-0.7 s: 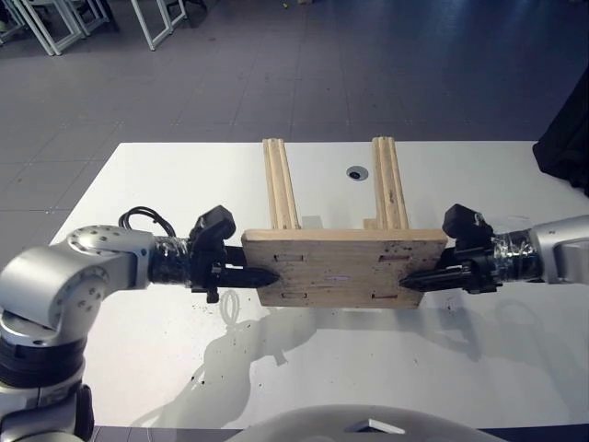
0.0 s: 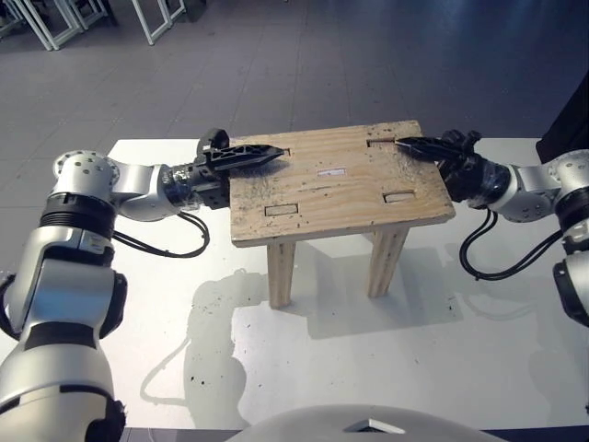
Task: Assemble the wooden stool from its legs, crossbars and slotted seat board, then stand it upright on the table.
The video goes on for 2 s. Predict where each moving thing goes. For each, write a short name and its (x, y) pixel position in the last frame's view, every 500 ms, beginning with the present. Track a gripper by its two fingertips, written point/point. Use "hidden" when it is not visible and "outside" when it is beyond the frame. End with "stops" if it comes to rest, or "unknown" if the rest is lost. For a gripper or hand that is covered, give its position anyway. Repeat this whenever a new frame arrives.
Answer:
left gripper: (284, 151)/(281, 166) (252, 159)/(264, 168) (221, 167)/(247, 170) (189, 175)/(230, 172) (190, 175)/(231, 171)
right gripper: (395, 141)/(398, 157) (413, 154)/(399, 166) (431, 168)/(401, 176) (449, 181)/(402, 186) (443, 184)/(397, 189)

